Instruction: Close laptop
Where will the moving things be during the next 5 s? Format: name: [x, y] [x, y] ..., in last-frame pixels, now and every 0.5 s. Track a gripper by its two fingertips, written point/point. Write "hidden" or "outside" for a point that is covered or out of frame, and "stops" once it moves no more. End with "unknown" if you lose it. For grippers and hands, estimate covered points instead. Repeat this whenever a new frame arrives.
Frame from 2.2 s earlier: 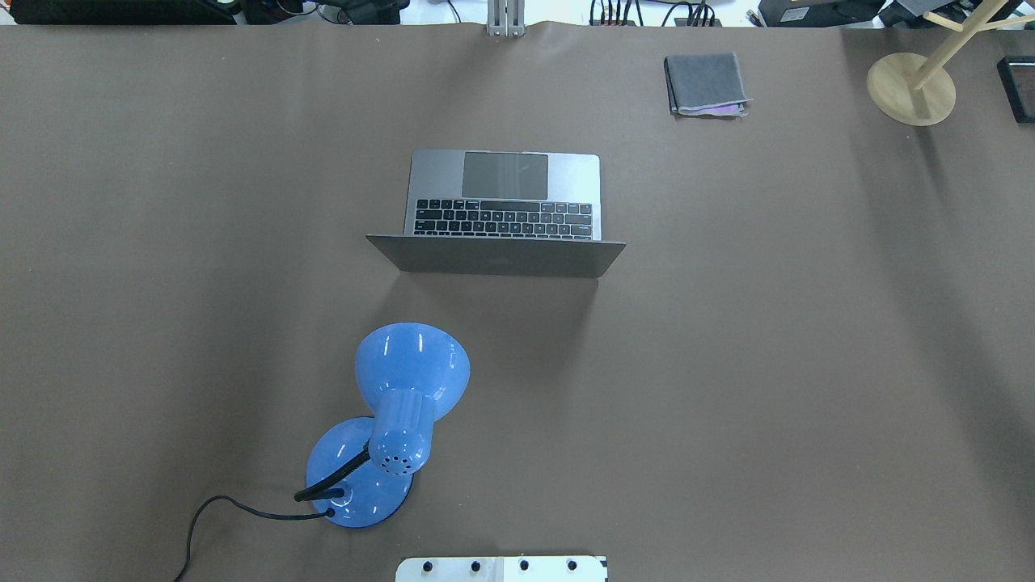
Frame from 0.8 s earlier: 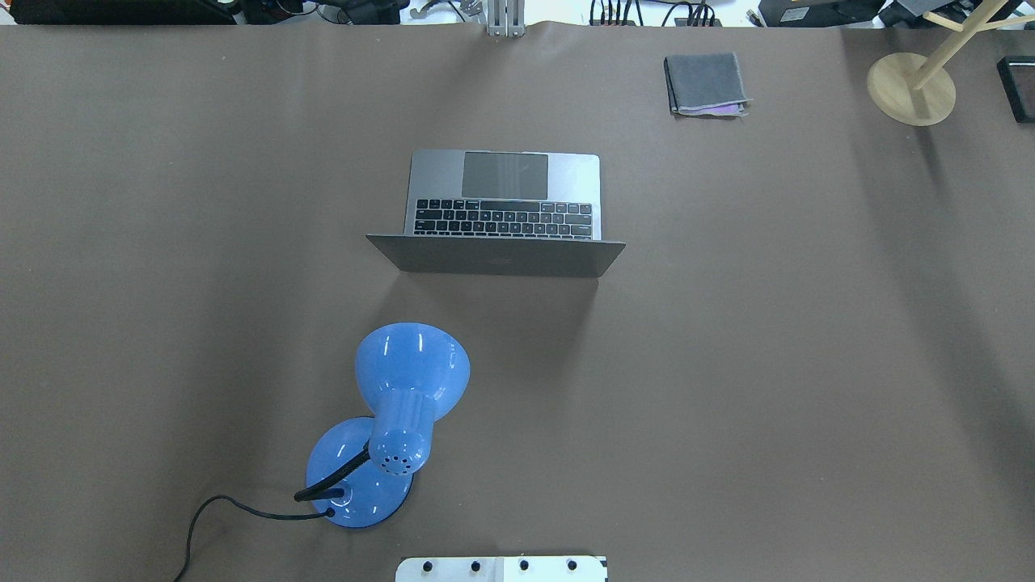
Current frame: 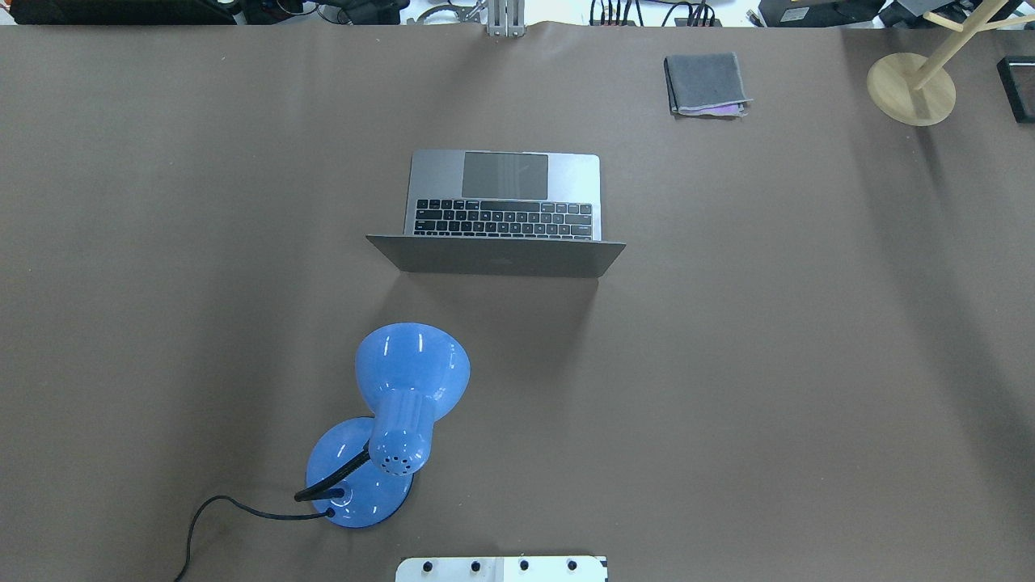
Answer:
robot's left gripper: outside outside outside outside [42, 273]/[100, 257] [201, 323]/[241, 310] [322, 317]/[322, 317] [361, 301]/[361, 301] [375, 287]/[375, 287] [381, 274]/[381, 274] [391, 261]/[391, 261]
robot's right gripper: outside outside outside [1003, 247]/outside [817, 283]/[867, 287] [732, 321]/[755, 323] [684, 321]/[684, 321] [642, 305]/[642, 305] [617, 291]/[617, 291] [603, 271]/[603, 271] [597, 251]/[597, 251]

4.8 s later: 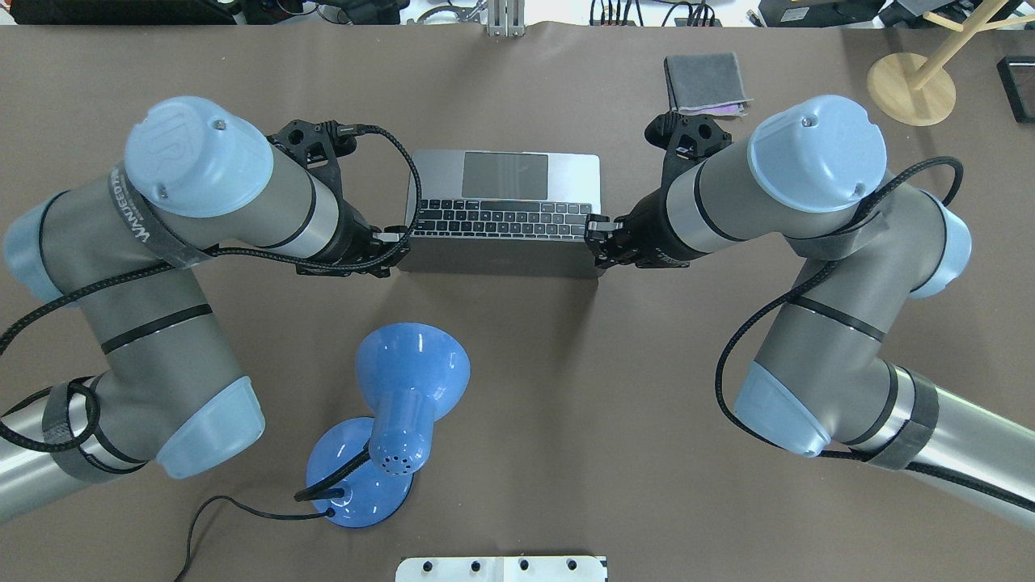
robot's left gripper: [385, 269]/[385, 269] [396, 248]/[396, 248] [397, 205]/[397, 205] [406, 177]/[406, 177] [418, 163]/[418, 163] [423, 162]/[423, 162] [420, 134]/[420, 134] [238, 155]/[238, 155] outside outside outside
robot's right gripper: [599, 260]/[599, 260] [594, 240]/[594, 240] [587, 209]/[587, 209] [575, 175]/[575, 175] [560, 169]/[560, 169] [563, 179]/[563, 179] [571, 145]/[571, 145] [776, 141]/[776, 141] outside outside outside

